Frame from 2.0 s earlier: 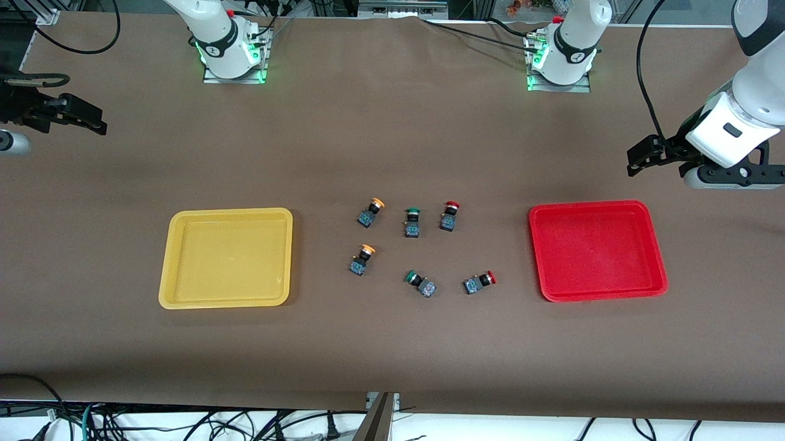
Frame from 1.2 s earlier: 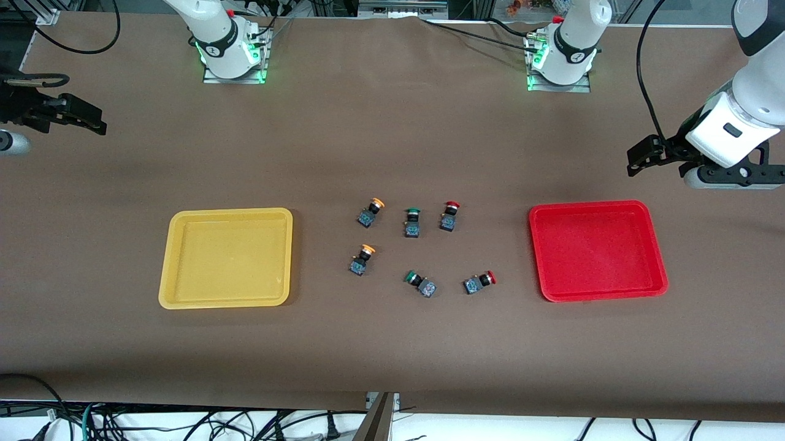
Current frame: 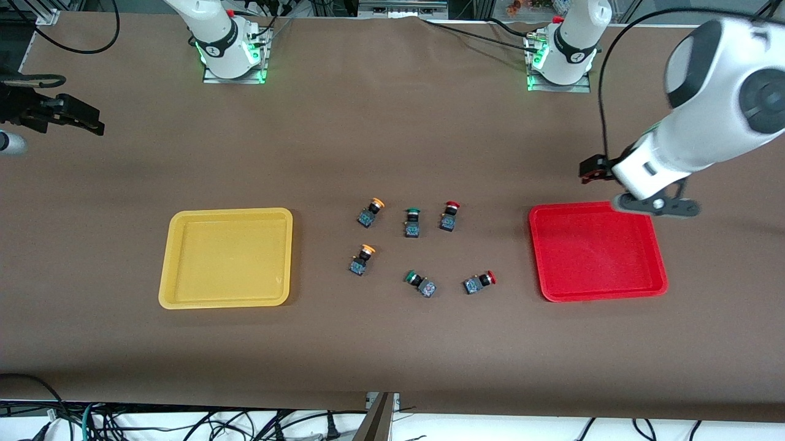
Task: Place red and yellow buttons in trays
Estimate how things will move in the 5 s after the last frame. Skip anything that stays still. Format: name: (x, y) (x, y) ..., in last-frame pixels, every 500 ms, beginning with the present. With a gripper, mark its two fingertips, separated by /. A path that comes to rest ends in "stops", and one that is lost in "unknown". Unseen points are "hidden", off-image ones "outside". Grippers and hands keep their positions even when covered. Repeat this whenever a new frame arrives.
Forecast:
yellow push button: (370, 212) (370, 212) (370, 212) (370, 212) (370, 212) (370, 212) (370, 212) (370, 212) (372, 213) (359, 216) (317, 221)
robot's left gripper: (584, 179)/(628, 184) (525, 214)/(558, 233) (479, 243)/(504, 269) (459, 263)/(479, 291) (469, 268)/(485, 297) (470, 274)/(480, 293) (471, 278)/(478, 291) (499, 270)/(508, 283) (567, 242)/(580, 251) (587, 250)/(598, 259) (582, 249)/(594, 258)
robot's right gripper: (49, 128)/(101, 131) (59, 143)/(109, 145) (82, 163)/(129, 164) (120, 191)/(164, 191) (197, 212)/(237, 218) (281, 214)/(315, 227) (332, 215)/(363, 230) (350, 213)/(379, 228) (352, 212)/(379, 225) (357, 214)/(375, 223) (344, 220)/(357, 226)

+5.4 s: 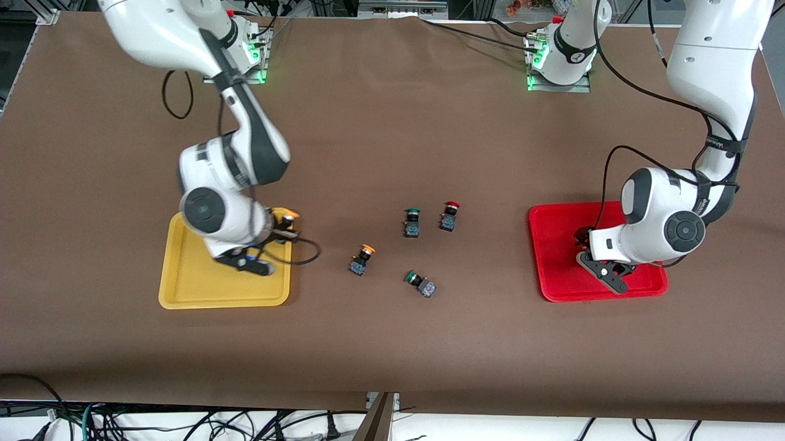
yellow push button: (283, 225) (223, 240) (204, 245) hidden hidden hidden (207, 247) stops
yellow push button: (362, 260) (362, 260) (362, 260) (362, 260) (362, 260) (362, 260) (362, 260) (362, 260) (362, 260) (362, 260) (342, 259)
robot's left gripper: (578, 244)/(603, 265) (537, 225)/(567, 243) (468, 214)/(501, 226) (440, 216)/(470, 228) (434, 214)/(464, 224) (441, 217)/(456, 222) (466, 218)/(480, 222) (547, 229)/(562, 235) (552, 233)/(565, 241) (551, 237)/(564, 244) (552, 233)/(582, 250)
robot's right gripper: (278, 231)/(292, 235) (213, 246)/(227, 250) (198, 250)/(211, 253) (184, 258)/(213, 264) (194, 262)/(227, 266) (246, 257)/(278, 268) (302, 256)/(331, 271) (330, 259)/(358, 274) (346, 260)/(375, 273) (353, 265)/(367, 270) (341, 264)/(354, 268)

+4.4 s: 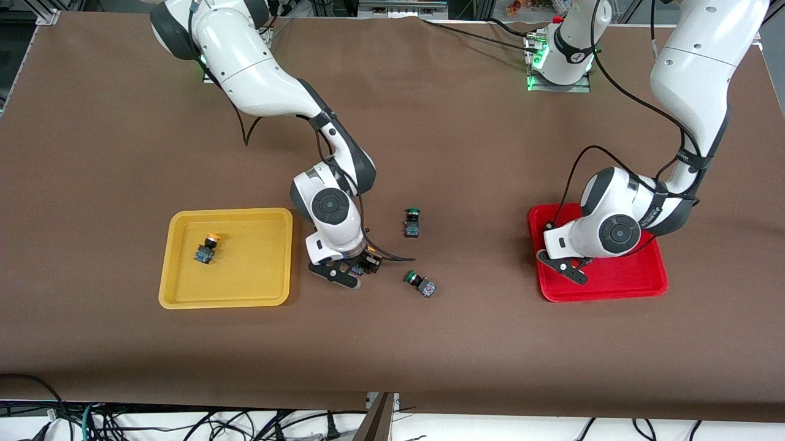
yellow push button: (362, 260) (355, 260) (293, 257) (277, 254) (260, 251) stops
robot's left gripper: (551, 236)/(563, 244) (549, 234)/(576, 250) (568, 221)/(608, 234) (617, 208)/(668, 207) (643, 196)/(692, 188) (642, 169)/(690, 162) (640, 165)/(688, 157) (634, 161)/(681, 154) (634, 162)/(682, 156) (636, 163)/(684, 157) (641, 163)/(690, 158)
robot's right gripper: (350, 263)/(369, 271) (348, 264)/(361, 269) (274, 266)/(290, 268) (251, 259)/(266, 260) (246, 256)/(262, 256) (204, 254)/(241, 256) (157, 222)/(200, 223) (115, 192)/(162, 194) (63, 143)/(112, 147) (59, 112)/(110, 115) (62, 120)/(112, 124)

